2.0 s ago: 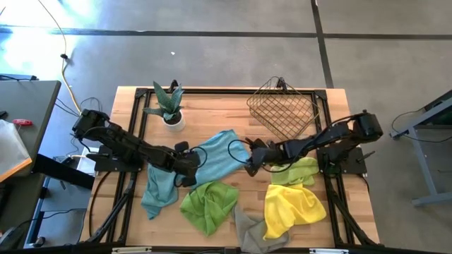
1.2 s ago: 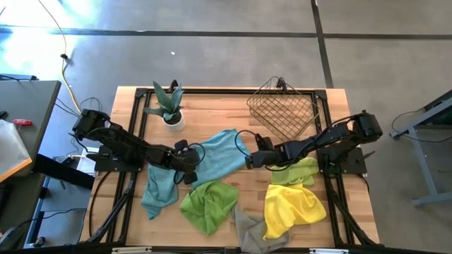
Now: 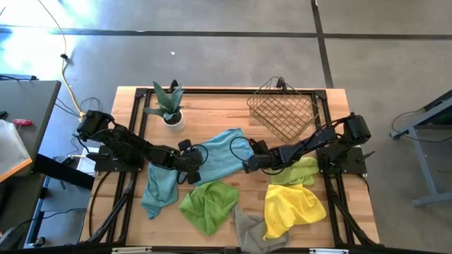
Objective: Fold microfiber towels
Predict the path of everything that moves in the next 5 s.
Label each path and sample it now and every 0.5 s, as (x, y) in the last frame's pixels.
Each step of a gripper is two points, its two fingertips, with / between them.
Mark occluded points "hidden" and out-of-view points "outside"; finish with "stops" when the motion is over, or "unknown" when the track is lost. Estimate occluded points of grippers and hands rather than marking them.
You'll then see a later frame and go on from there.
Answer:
light blue towel: (218, 157) (218, 156) (218, 155) (214, 156) (210, 158) (206, 159) (207, 159) (208, 159) (215, 156) (224, 154) (225, 154)
robot's left gripper: (200, 159)/(202, 163) (202, 163)/(202, 167) (202, 172)/(202, 176) (197, 179)/(197, 184) (194, 179)/(194, 184) (193, 178)/(193, 183) (192, 176)/(192, 180) (195, 160)/(197, 164) (204, 159)/(206, 163) (208, 152)/(210, 157) (210, 144)/(215, 150)
robot's right gripper: (251, 157)/(252, 157) (253, 147)/(253, 147) (234, 154)/(234, 154) (217, 164)/(217, 164) (210, 169)/(210, 169) (207, 175)/(207, 175) (208, 179)/(209, 172) (217, 170)/(219, 164) (231, 165)/(232, 159) (247, 154)/(248, 148) (249, 152)/(252, 146)

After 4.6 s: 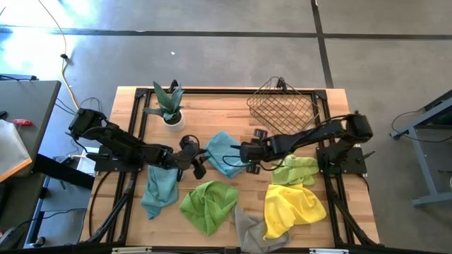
light blue towel: (225, 154) (226, 154) (226, 154) (226, 155) (227, 157) (228, 159) (228, 160) (229, 161) stops
robot's left gripper: (208, 150)/(211, 155) (210, 144)/(215, 149) (209, 137)/(213, 144) (210, 147)/(214, 154) (211, 163)/(215, 169) (207, 162)/(210, 170) (207, 148)/(209, 156) (209, 150)/(211, 158) (212, 149)/(213, 158) (211, 151)/(213, 160) (210, 155)/(212, 163)
robot's right gripper: (248, 154)/(250, 147) (245, 154)/(248, 149) (236, 163)/(238, 159) (233, 164)/(236, 160) (235, 164)/(236, 158) (245, 162)/(248, 157) (246, 157)/(253, 153) (244, 158)/(251, 156) (245, 163)/(252, 160) (238, 172)/(243, 167) (244, 179)/(248, 173)

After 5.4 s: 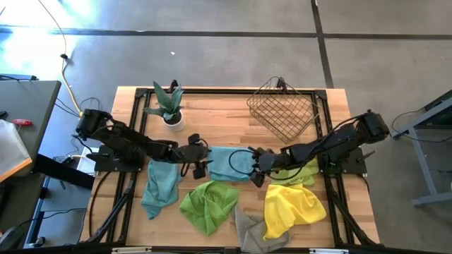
light blue towel: (230, 164) (230, 164) (230, 164) (231, 164) (231, 164) (235, 156) (246, 118) (261, 96) (267, 101) (274, 114) (279, 120)
robot's left gripper: (212, 151)/(214, 160) (215, 152)/(216, 161) (218, 159)/(218, 168) (218, 160)/(219, 168) (220, 156)/(221, 165) (215, 155)/(215, 165) (211, 155)/(212, 165) stops
robot's right gripper: (248, 174)/(252, 166) (249, 166)/(255, 163) (244, 165)/(251, 164) (248, 164)/(251, 163) (250, 162)/(250, 162) (245, 154)/(245, 154) (251, 111)/(251, 111) (271, 92)/(271, 92) (281, 110)/(281, 110) (287, 123)/(287, 123) (285, 130)/(287, 130)

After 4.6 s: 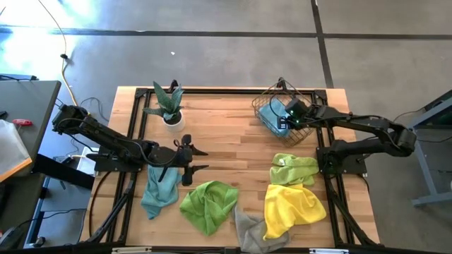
lime green towel: (294, 170) (294, 170) (294, 170) (294, 170) (294, 170) (289, 169) (269, 165) (251, 160) (249, 160) (242, 158) (237, 157)
robot's right gripper: (287, 124)/(287, 124) (287, 130)/(289, 130) (289, 117)/(291, 116) (261, 141)/(262, 139) (279, 170)/(281, 168) (287, 174)/(287, 170) (255, 169)/(255, 166) (247, 163)/(248, 159) (260, 163)/(262, 160) (238, 157)/(239, 154) (258, 166)/(258, 163)

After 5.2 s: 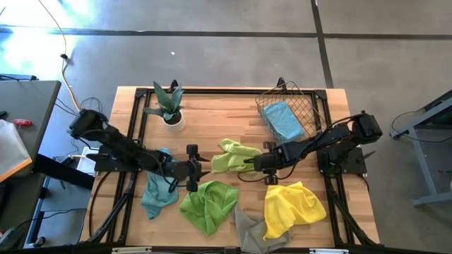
lime green towel: (237, 157) (237, 157) (237, 157) (237, 157) (237, 157) (237, 157) (238, 157) (235, 159) (227, 157) (223, 142) (219, 116)
robot's left gripper: (211, 162)/(211, 171) (219, 169)/(218, 178) (220, 162)/(221, 171) (220, 164)/(221, 168) (223, 167)/(223, 168) (225, 170)/(225, 170) (224, 169)/(224, 169) (222, 162)/(222, 162) (212, 148)/(212, 148) (200, 120)/(200, 120) (195, 91)/(195, 91)
robot's right gripper: (263, 167)/(263, 164) (265, 168)/(265, 162) (264, 168)/(264, 162) (262, 168)/(261, 162) (261, 167)/(261, 161) (261, 164)/(261, 160) (261, 162)/(261, 162) (257, 158)/(257, 158) (248, 145)/(248, 145) (250, 117)/(250, 117) (248, 91)/(248, 91)

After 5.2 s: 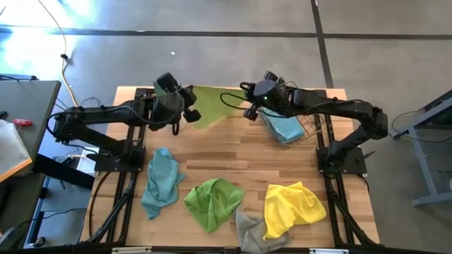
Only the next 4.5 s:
lime green towel: (215, 104) (223, 123) (225, 143) (226, 150) (226, 145) (226, 140) (226, 135) stops
robot's left gripper: (192, 86)/(192, 86) (202, 145)/(202, 145) (201, 168)/(201, 169) (202, 173)/(202, 173) (204, 146)/(204, 146) (206, 131)/(206, 131) (206, 121)/(206, 121) (207, 120)/(207, 120) (205, 116)/(206, 118) (204, 115)/(206, 119)
robot's right gripper: (247, 92)/(247, 92) (253, 133)/(253, 133) (248, 164)/(248, 164) (250, 174)/(250, 174) (249, 144)/(249, 144) (248, 130)/(248, 130) (247, 124)/(247, 124) (247, 124)/(247, 124) (248, 123)/(249, 118) (248, 127)/(250, 121)

